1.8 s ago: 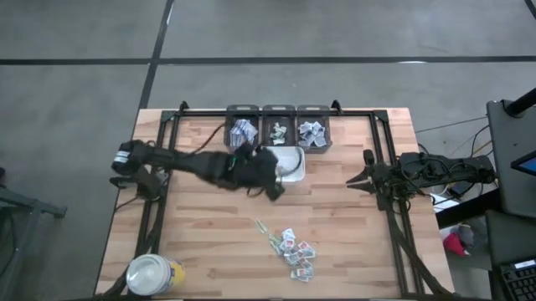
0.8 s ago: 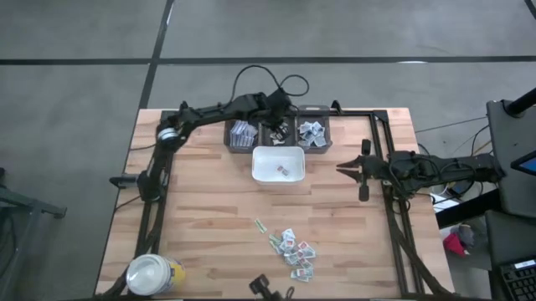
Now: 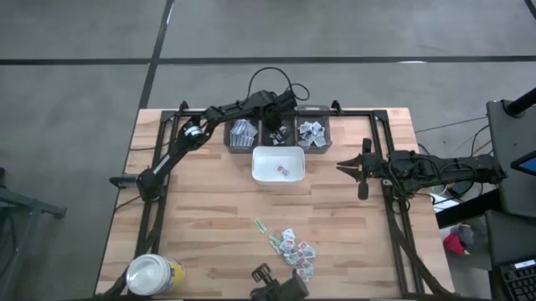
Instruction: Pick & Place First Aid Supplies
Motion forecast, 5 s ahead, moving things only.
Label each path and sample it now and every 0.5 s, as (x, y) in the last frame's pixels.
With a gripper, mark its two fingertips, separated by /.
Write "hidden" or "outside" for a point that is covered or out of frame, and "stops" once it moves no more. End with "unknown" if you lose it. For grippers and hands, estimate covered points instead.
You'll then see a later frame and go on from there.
robot's left gripper: (272, 127)/(273, 127) (269, 124)/(273, 129) (269, 148)/(273, 154) (259, 199)/(259, 208) (262, 213)/(261, 220) (261, 213)/(260, 221) (257, 215)/(256, 220) (258, 215)/(258, 215) (260, 209)/(260, 209) (262, 207)/(262, 207) (282, 181)/(282, 181)

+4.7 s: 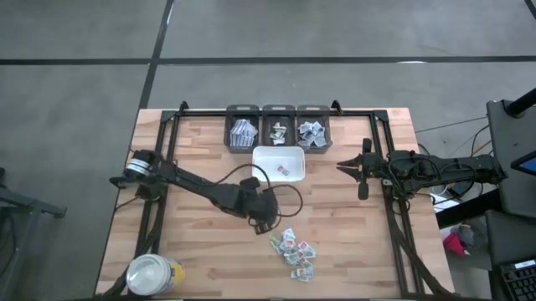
robot's left gripper: (267, 205)/(267, 205) (282, 155)/(282, 155) (276, 114)/(276, 114) (278, 113)/(278, 113) (276, 117)/(276, 117) (274, 126)/(274, 126) (273, 122)/(277, 125) (283, 130)/(288, 134) (280, 186)/(282, 193) (274, 215)/(275, 222) (277, 228)/(277, 235)

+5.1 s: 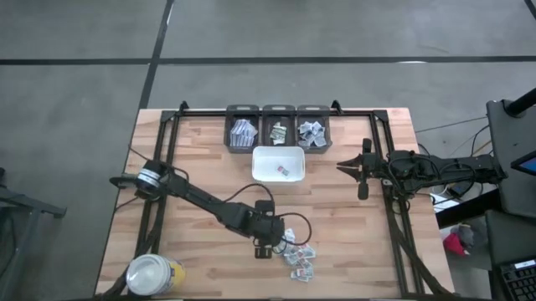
robot's left gripper: (276, 228)/(276, 235) (273, 230)/(273, 237) (269, 229)/(269, 235) (276, 226)/(276, 233) (272, 231)/(272, 238) (269, 233)/(269, 234) (274, 231)/(274, 231) (283, 197)/(283, 197) (283, 134)/(283, 134) (280, 118)/(280, 118) (278, 126)/(278, 126)

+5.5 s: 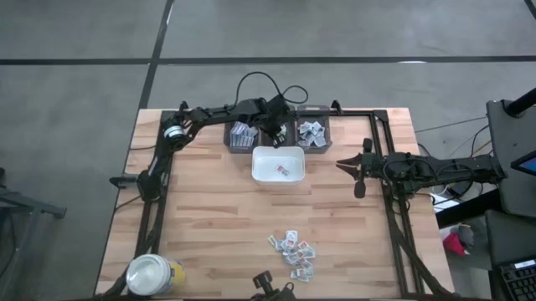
robot's left gripper: (277, 130)/(277, 130) (275, 125)/(278, 129) (277, 149)/(280, 153) (279, 202)/(282, 208) (276, 217)/(281, 223) (268, 228)/(273, 232) (268, 233)/(273, 237) (268, 235)/(273, 239) (267, 235)/(272, 239) (262, 234)/(265, 237) (262, 235)/(262, 235)

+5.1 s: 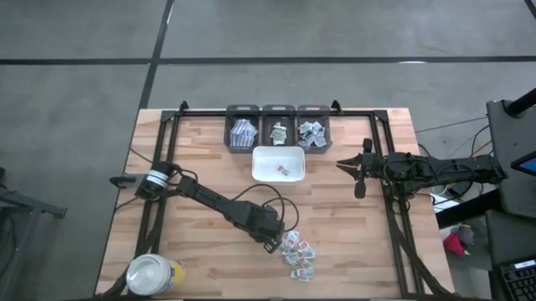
robot's left gripper: (263, 234)/(263, 234) (272, 206)/(272, 206) (278, 135)/(278, 135) (274, 114)/(274, 114) (276, 119)/(276, 119) (275, 121)/(275, 122) (270, 116)/(275, 121) (282, 150)/(286, 157) (288, 201)/(290, 211) (281, 224)/(281, 233) (283, 230)/(282, 240)

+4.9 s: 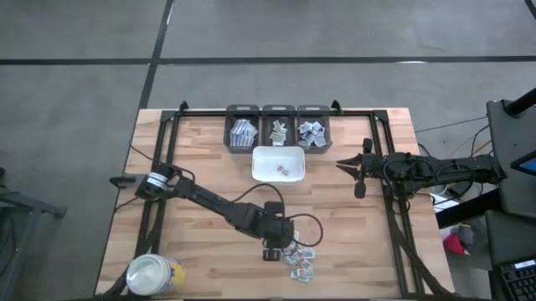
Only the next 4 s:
robot's left gripper: (285, 230)/(284, 239) (281, 235)/(280, 244) (279, 235)/(278, 243) (265, 230)/(266, 239) (268, 227)/(269, 236) (262, 227)/(263, 235) (262, 232)/(263, 233) (258, 232)/(258, 232) (253, 232)/(253, 232)

